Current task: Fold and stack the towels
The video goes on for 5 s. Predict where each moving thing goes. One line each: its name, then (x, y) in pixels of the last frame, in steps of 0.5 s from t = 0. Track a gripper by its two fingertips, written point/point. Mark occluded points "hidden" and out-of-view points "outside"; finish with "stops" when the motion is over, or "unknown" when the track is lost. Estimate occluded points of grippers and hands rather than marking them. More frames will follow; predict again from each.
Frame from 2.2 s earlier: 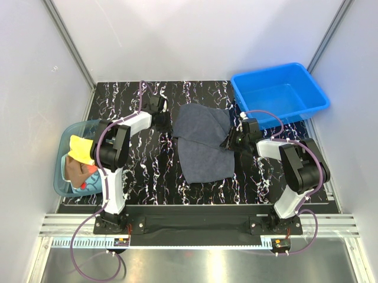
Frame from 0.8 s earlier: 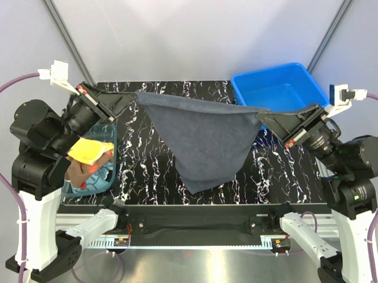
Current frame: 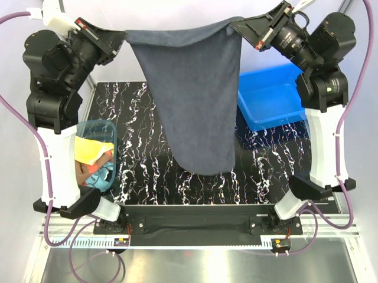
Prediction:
dark grey towel: (192, 90) (187, 98) (188, 122) (195, 138) (194, 116) (196, 114) (197, 118) (198, 123) stops
robot's left gripper: (123, 31)/(123, 31) (106, 54)/(106, 54) (97, 86)/(97, 86) (130, 71)/(130, 71) (147, 64)/(147, 64) (156, 76)/(156, 76) (165, 113)/(165, 113) (166, 135)/(166, 135) (168, 148)/(170, 148) (180, 146)/(185, 145) (176, 147)/(180, 146)
robot's right gripper: (232, 22)/(232, 22) (244, 66)/(244, 66) (268, 103)/(268, 103) (233, 69)/(233, 69) (213, 55)/(213, 55) (213, 75)/(213, 75) (222, 105)/(222, 105) (227, 133)/(227, 133) (228, 133)/(232, 134) (224, 144)/(227, 145) (226, 150)/(229, 151)

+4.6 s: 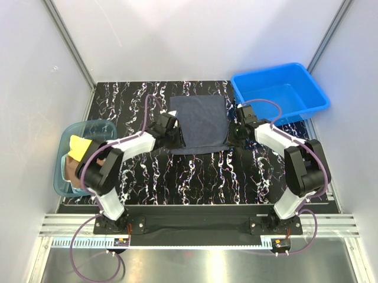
dark grey towel: (198, 125) (198, 125) (191, 132) (190, 134) stops
robot's left gripper: (181, 146)/(185, 146) (176, 147)/(179, 146) (166, 156)/(171, 155) (153, 151)/(161, 148) (150, 154)/(157, 151) (155, 154)/(161, 151) (160, 153)/(160, 153) (161, 153)/(161, 153) (161, 153)/(161, 153) stops
robot's right gripper: (225, 144)/(227, 145) (226, 151)/(229, 151) (226, 165)/(229, 166) (218, 152)/(220, 153) (221, 158)/(222, 159) (218, 155)/(220, 155) (218, 156)/(220, 156) (219, 156)/(221, 157) (222, 155)/(222, 155) (222, 154)/(222, 154) (222, 151)/(222, 151)

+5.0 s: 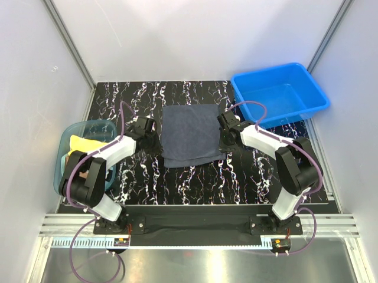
dark grey towel: (192, 136) (192, 136) (194, 136) (194, 141) (195, 144) (194, 146) (193, 148) (192, 153) (191, 156) stops
robot's left gripper: (162, 151)/(162, 151) (162, 151)/(162, 151) (166, 144)/(166, 144) (163, 164)/(163, 164) (164, 169)/(164, 169) (156, 171)/(161, 169) (163, 157)/(169, 155) (159, 166)/(163, 164) (153, 126)/(162, 125) (159, 115)/(166, 116) (160, 117)/(166, 120)
robot's right gripper: (222, 151)/(222, 151) (222, 151)/(222, 151) (227, 148)/(227, 148) (230, 160)/(230, 160) (231, 168)/(231, 168) (227, 169)/(230, 170) (218, 155)/(221, 155) (218, 169)/(221, 169) (212, 142)/(217, 141) (216, 125)/(220, 122) (221, 125)/(224, 121)

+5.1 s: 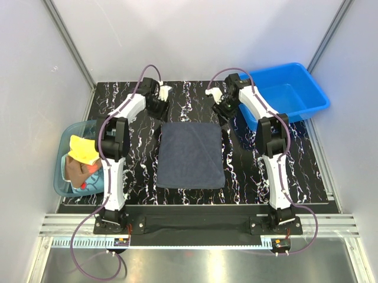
dark grey towel: (191, 156) (191, 156) (191, 155) (193, 150) (193, 142) (195, 118) (194, 96) (194, 135) (190, 136) (191, 137) (192, 142)
robot's left gripper: (160, 119)/(166, 121) (159, 122)/(164, 124) (162, 123)/(162, 123) (161, 120)/(161, 120) (160, 109)/(160, 109) (155, 93)/(155, 93) (148, 86)/(148, 86) (150, 96)/(150, 96) (159, 103)/(159, 103) (157, 107)/(157, 107) (157, 118)/(157, 118)
robot's right gripper: (221, 126)/(224, 122) (217, 127)/(220, 123) (219, 125)/(219, 125) (221, 120)/(221, 120) (222, 112)/(222, 112) (226, 85)/(226, 85) (239, 84)/(239, 84) (237, 99)/(237, 99) (219, 109)/(219, 109) (222, 107)/(222, 107) (227, 120)/(227, 120)

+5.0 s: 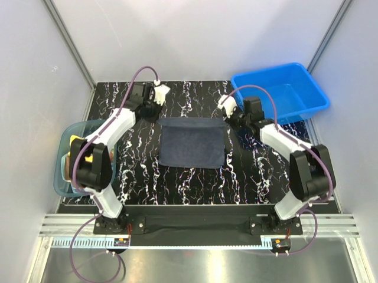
dark grey towel: (192, 142) (192, 149) stops
robot's left gripper: (157, 118)/(157, 118) (159, 136)/(159, 136) (158, 144)/(158, 144) (153, 146)/(157, 148) (161, 146)/(166, 147) (153, 150)/(159, 150) (158, 153)/(165, 153) (152, 155)/(158, 154) (150, 156)/(154, 155) (145, 156)/(150, 155) (153, 154)/(160, 153)
robot's right gripper: (227, 121)/(227, 121) (223, 144)/(223, 144) (226, 149)/(226, 149) (227, 160)/(229, 158) (216, 147)/(219, 146) (219, 155)/(224, 155) (222, 146)/(232, 147) (216, 148)/(223, 149) (213, 148)/(218, 149) (216, 150)/(216, 150) (217, 145)/(219, 145)

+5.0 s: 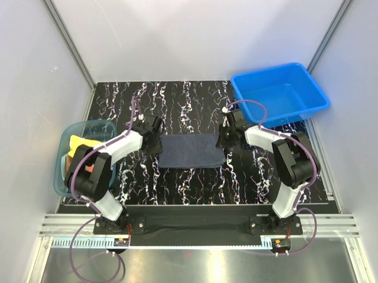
robot's left gripper: (153, 153)/(159, 152) (153, 156)/(160, 154) (159, 162)/(159, 162) (155, 161)/(155, 161) (157, 161)/(162, 159) (154, 162)/(154, 162) (153, 163)/(153, 163) (153, 163)/(153, 163) (153, 163)/(153, 163) (151, 164)/(154, 163) (142, 136)/(151, 134)
robot's right gripper: (218, 146)/(218, 146) (223, 147)/(230, 148) (225, 158)/(227, 159) (222, 156)/(222, 156) (223, 159)/(223, 159) (225, 163)/(225, 163) (218, 156)/(226, 158) (216, 150)/(222, 152) (212, 149)/(215, 150) (213, 150)/(213, 150) (224, 146)/(224, 146)

